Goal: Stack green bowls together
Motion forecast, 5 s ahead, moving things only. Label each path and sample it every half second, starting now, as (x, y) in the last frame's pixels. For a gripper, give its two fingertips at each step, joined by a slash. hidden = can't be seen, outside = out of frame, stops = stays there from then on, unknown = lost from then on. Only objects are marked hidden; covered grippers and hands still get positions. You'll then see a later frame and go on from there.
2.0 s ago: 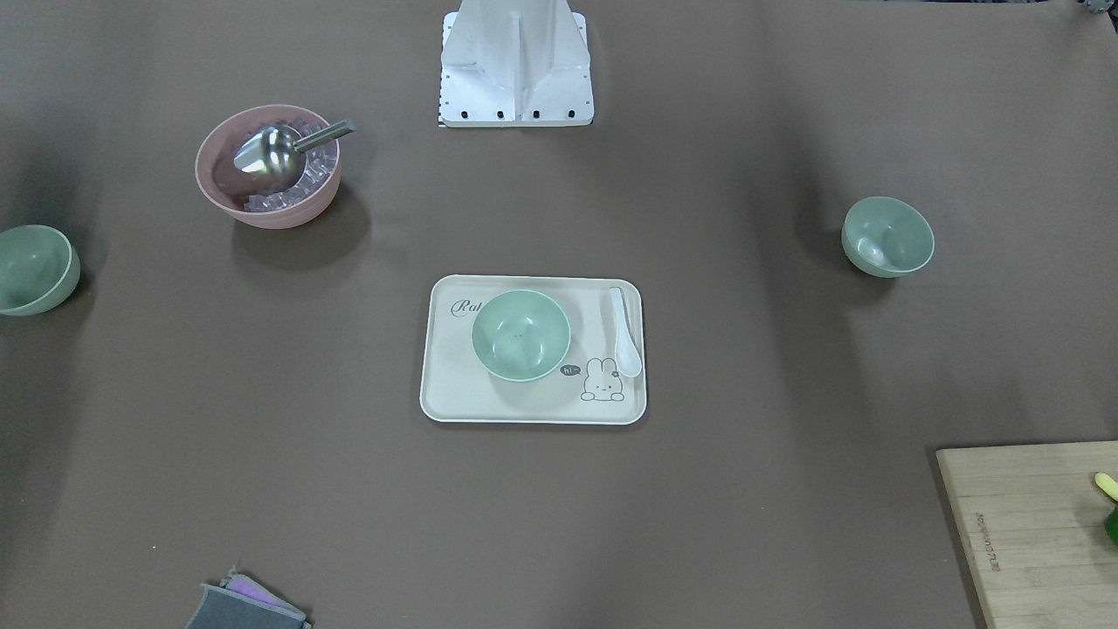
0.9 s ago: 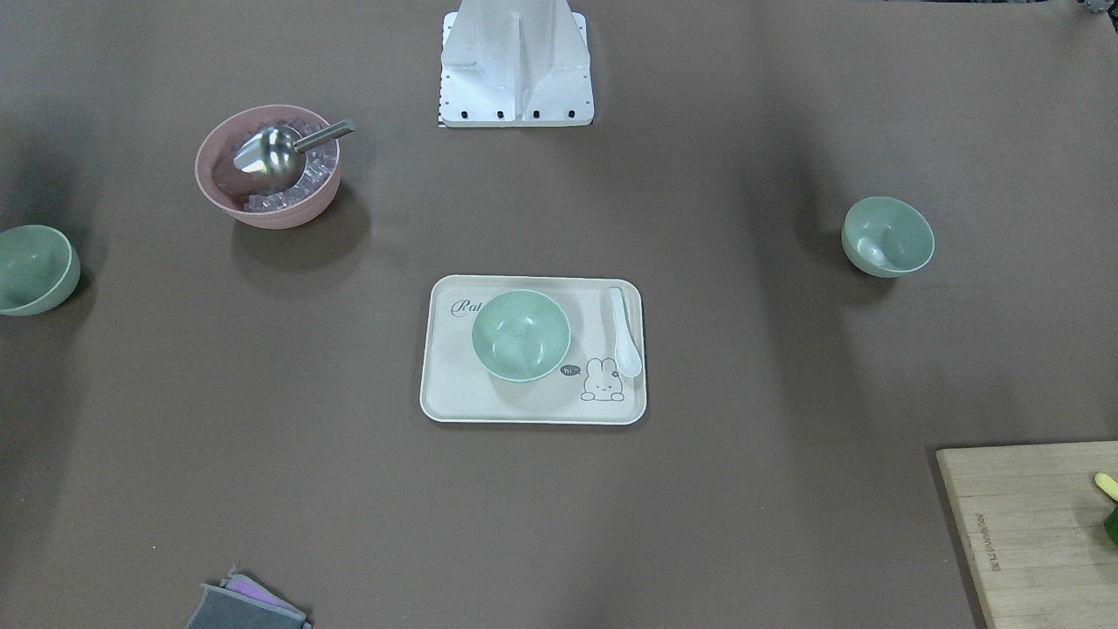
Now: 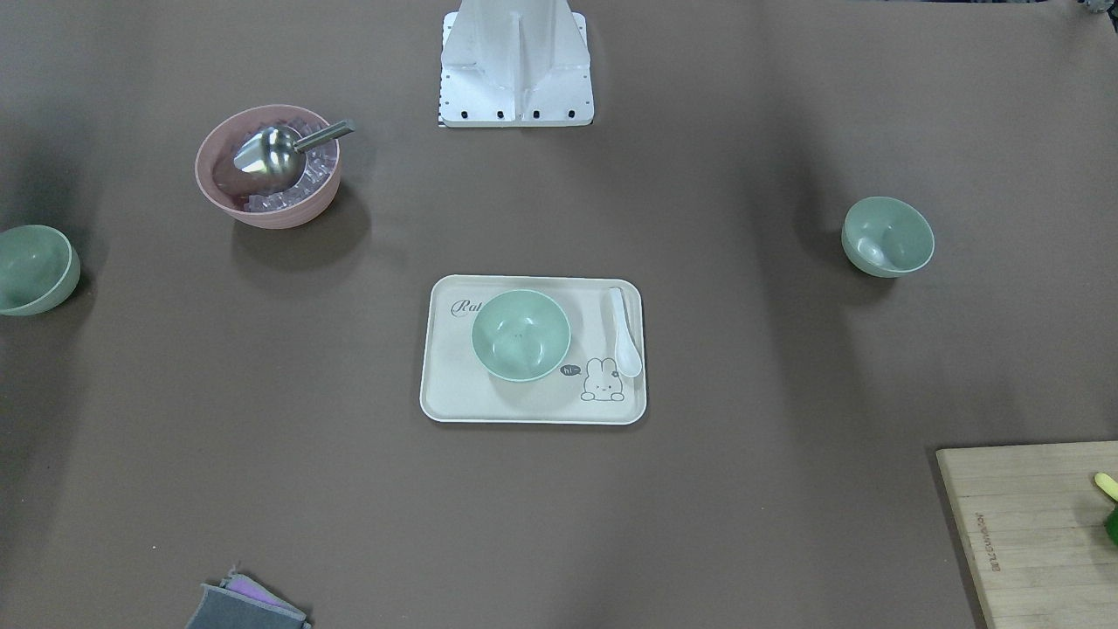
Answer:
green bowl: (30, 271) (30, 271) (30, 271) (35, 275) (47, 285) (80, 295) (233, 307) (387, 318) (470, 311) (501, 314) (515, 323)
green bowl: (887, 236) (887, 236) (887, 236) (887, 236) (887, 236) (887, 236) (887, 236) (887, 236) (887, 236) (876, 237) (861, 239)
robot's left gripper: outside outside outside outside outside outside/(1059, 249) (1019, 261)/(964, 257) (957, 256)/(902, 248) (943, 255)/(893, 246) (919, 251)/(903, 248) (897, 246)/(895, 246)
robot's right gripper: outside outside outside (9, 284)/outside outside (30, 313)/(27, 313) (218, 340)/(215, 339) (362, 320)/(359, 320) (442, 306)/(439, 306) (470, 311)/(467, 310) (492, 320)/(489, 320)

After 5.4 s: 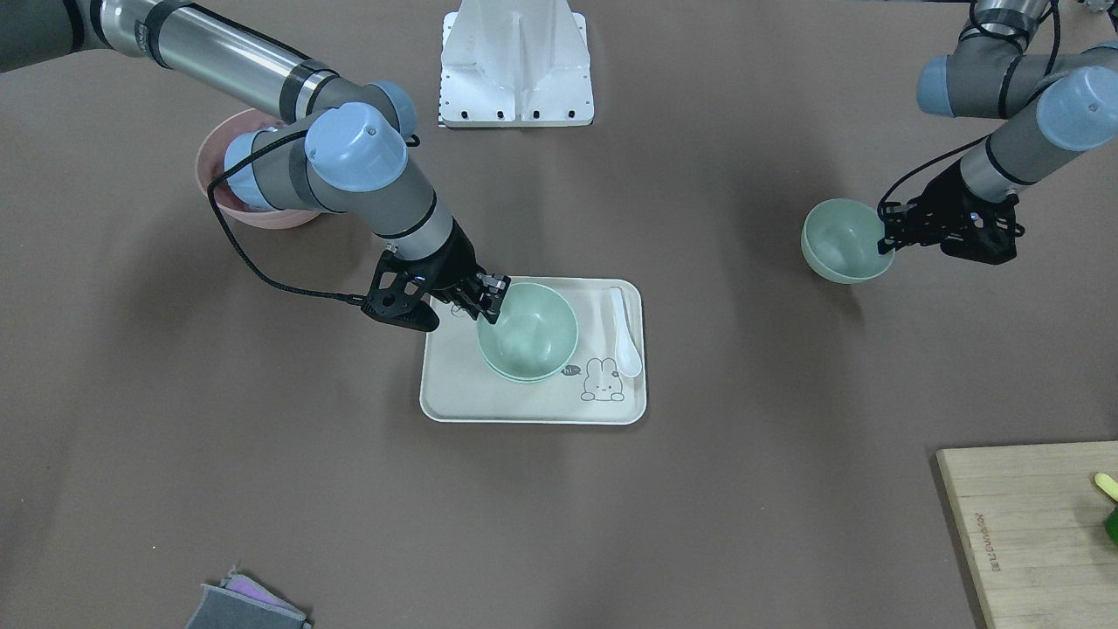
green bowl: (847, 241) (722, 257) (596, 274) (523, 289) (521, 304) (519, 317) (522, 321) stops
robot's left gripper: (882, 251)/(880, 251) (764, 275)/(762, 275) (614, 275)/(612, 275) (560, 292)/(558, 292) (565, 307)/(562, 307) (565, 311)/(561, 311) (622, 310)/(568, 311) (808, 289)/(750, 283) (1007, 254)/(944, 238) (1114, 230)/(1050, 212) outside/(1101, 206)
robot's right gripper: (493, 321)/(485, 319) (448, 315)/(399, 305) (301, 327)/(247, 316) (183, 333)/(124, 328) (147, 331)/(85, 329) (140, 334)/(79, 331) (130, 338)/(69, 334) (39, 333)/outside outside outside outside

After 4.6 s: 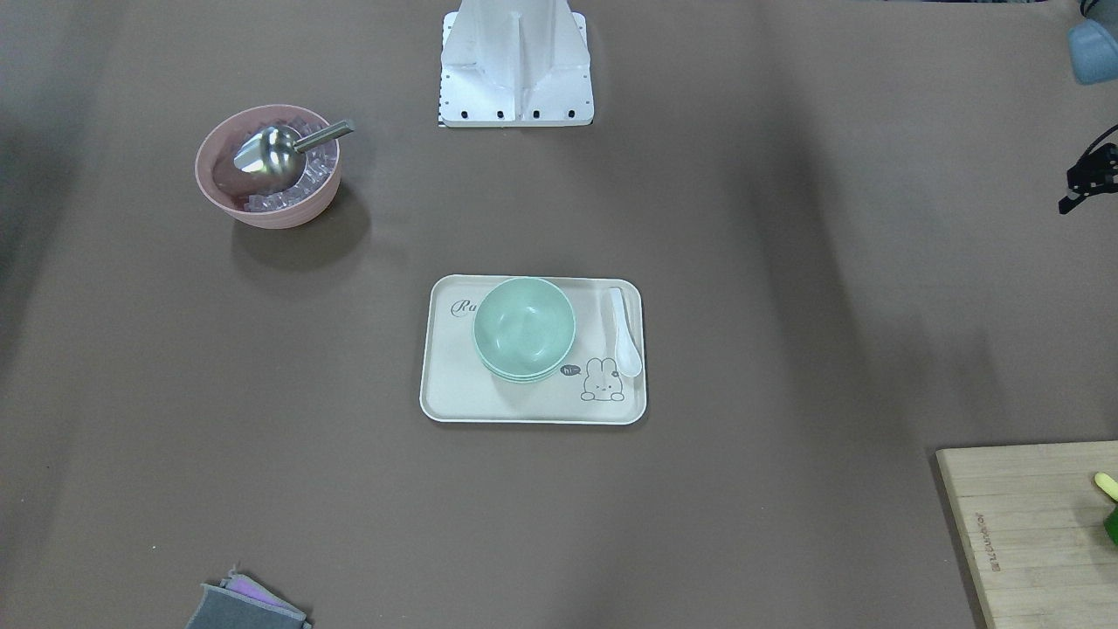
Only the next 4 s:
robot's left gripper: outside/(1063, 211) outside/(1104, 206) stops

